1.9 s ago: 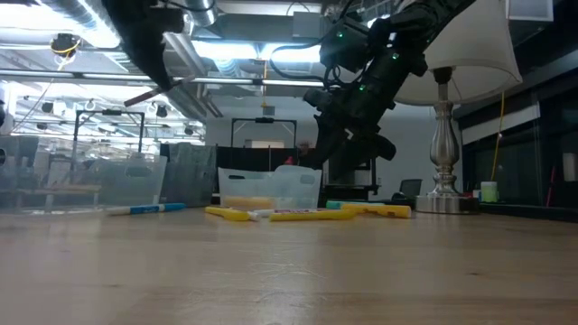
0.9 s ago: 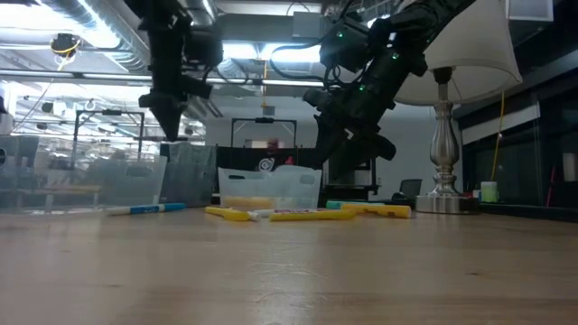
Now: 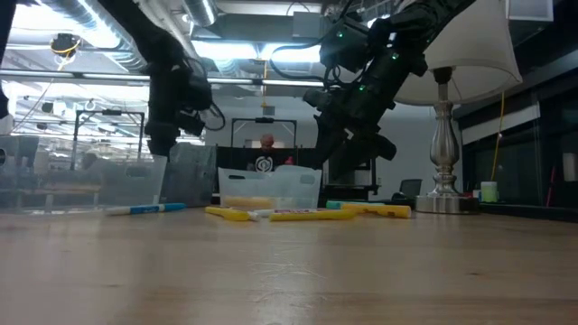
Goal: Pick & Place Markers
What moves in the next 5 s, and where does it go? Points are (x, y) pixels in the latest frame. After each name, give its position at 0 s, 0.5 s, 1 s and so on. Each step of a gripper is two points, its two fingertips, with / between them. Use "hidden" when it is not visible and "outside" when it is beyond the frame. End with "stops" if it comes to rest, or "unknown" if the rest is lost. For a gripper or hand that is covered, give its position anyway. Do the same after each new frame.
long yellow marker: (312, 216) (312, 216) (312, 216) (312, 216) (312, 216) (312, 216) (314, 216) (321, 217) (329, 217) (335, 218) (338, 218)
robot's left gripper: (161, 174)/(161, 174) (158, 179)/(158, 180) (165, 164)/(166, 164) (188, 117)/(189, 116) (203, 85)/(204, 83) (232, 54)/(233, 51) (244, 31)/(244, 27) (253, 59)/(254, 56) (252, 65)/(252, 62) (251, 65)/(252, 63) (248, 60)/(248, 58)
robot's right gripper: (316, 169)/(333, 179) (316, 169)/(333, 179) (316, 169)/(333, 179) (306, 162)/(323, 173) (289, 146)/(304, 159) (289, 144)/(299, 155) (291, 146)/(299, 155) (309, 174)/(311, 176) (315, 214)/(315, 211) (317, 222)/(318, 220) (313, 220)/(314, 220)

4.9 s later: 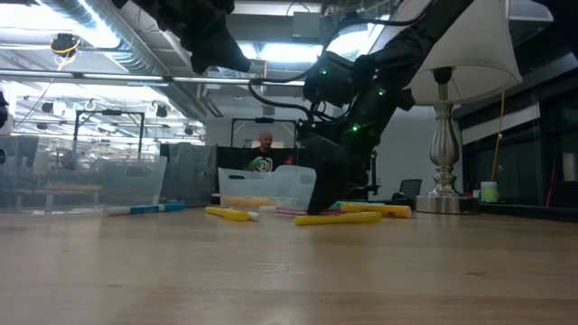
pink and white marker: (304, 211) (283, 200) (248, 153) (250, 115) (251, 76) (252, 44) (253, 35) (250, 24) (247, 19) (249, 24) (247, 33)
robot's left gripper: (248, 67)/(249, 65) (234, 32)/(235, 29) (215, 10)/(216, 7) (213, 14)/(215, 11) (214, 12)/(215, 9) (206, 28)/(210, 22) (225, 23)/(231, 5) (246, 20)/outside (247, 20)/(251, 3) (249, 13)/(249, 10) (247, 18)/(248, 15)
robot's right gripper: (316, 221)/(317, 221) (289, 200)/(291, 202) (249, 151)/(252, 154) (242, 101)/(244, 105) (250, 59)/(252, 62) (253, 47)/(255, 50) (253, 32)/(255, 36) (247, 23)/(249, 28) (245, 20)/(246, 24) (244, 19)/(246, 24) (243, 29)/(250, 45)

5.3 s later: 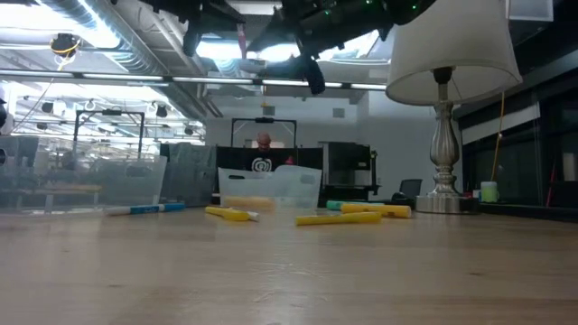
pink and white marker: (242, 38) (235, 45) (215, 64) (195, 84) (179, 94) (171, 100) (171, 101) (174, 116) (173, 126) (171, 135) (165, 154)
robot's left gripper: (245, 27)/(245, 24) (240, 37)/(241, 35) (226, 56)/(227, 54) (210, 72)/(211, 72) (193, 85)/(194, 85) (185, 89)/(186, 89) (187, 90)/(188, 90) (190, 108)/(191, 109) (191, 117)/(192, 117) (181, 134)/(182, 134) (185, 146)/(186, 146)
robot's right gripper: (246, 51)/(257, 74) (266, 91)/(280, 110) (279, 107)/(293, 123) (280, 109)/(294, 124) (283, 124)/(298, 137) stops

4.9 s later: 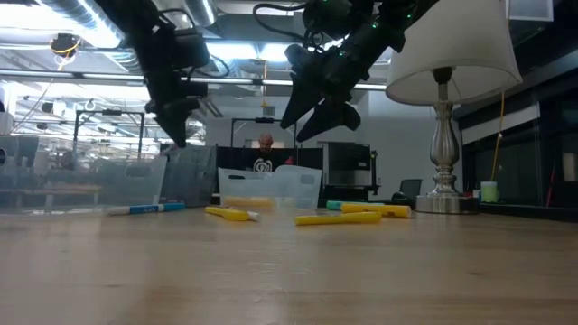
pink and white marker: (166, 153) (163, 162) (159, 172) hidden hidden hidden hidden hidden hidden hidden hidden
robot's left gripper: (182, 146)/(183, 147) (185, 151)/(185, 151) (170, 175)/(170, 176) (169, 174)/(167, 177) (182, 152)/(182, 154) (193, 98)/(196, 97) (204, 56)/(208, 53) (203, 61)/(206, 54) (199, 67)/(201, 58) (190, 70)/(192, 60) (184, 71)/(185, 61)
robot's right gripper: (284, 127)/(298, 140) (284, 127)/(298, 140) (284, 127)/(298, 140) (284, 128)/(298, 139) (285, 128)/(298, 140) (285, 128)/(298, 140) (284, 128)/(298, 140) (283, 124)/(297, 137) (314, 139)/(312, 144) (333, 195)/(317, 192) (355, 230)/(333, 224)

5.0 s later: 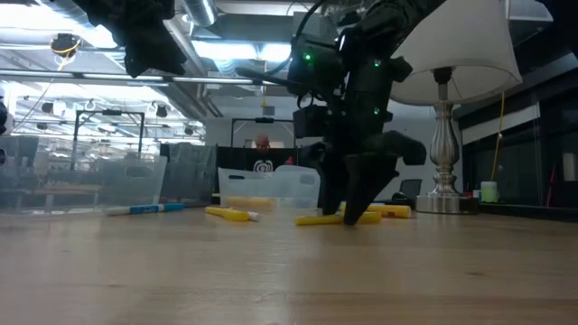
long yellow marker: (338, 218) (342, 219) (317, 215) (284, 196) (252, 152) (222, 97) (210, 66) (212, 58) (208, 52) stops
robot's left gripper: (184, 71)/(185, 61) (184, 72)/(185, 61) (185, 73)/(186, 64) (188, 72)/(190, 63) (202, 57)/(206, 49) (204, 53)/(209, 45) (207, 49)/(213, 37) (218, 45)/(223, 34) (221, 39)/(226, 27) (221, 43)/(226, 31) (214, 35)/(215, 34)
robot's right gripper: (355, 230)/(333, 224) (348, 230)/(344, 229) (326, 223)/(325, 223) (272, 187)/(272, 188) (237, 153)/(238, 154) (207, 75)/(207, 77) (210, 55)/(210, 57) (211, 43)/(212, 45) (205, 40)/(206, 43) (208, 42)/(209, 45) (209, 44)/(210, 47)

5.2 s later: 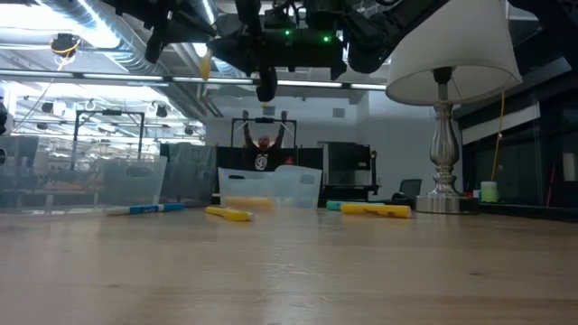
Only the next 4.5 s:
long yellow marker: (209, 53) (208, 55) (207, 56) (202, 61) (180, 76) (146, 81) (111, 99) (98, 120) (97, 133) (82, 158)
robot's left gripper: (214, 41)/(216, 35) (215, 38)/(216, 37) (216, 39)/(216, 37) (212, 47)/(212, 45) (198, 59)/(199, 58) (168, 70)/(168, 68) (137, 92)/(138, 91) (131, 119)/(131, 118) (131, 126)/(132, 125) (117, 155)/(118, 154)
robot's right gripper: (209, 45)/(210, 48) (209, 44)/(210, 47) (207, 50)/(210, 59) (199, 70)/(207, 91) (201, 81)/(208, 102) (213, 109)/(220, 130) (216, 115)/(224, 136) (221, 124)/(229, 144) stops

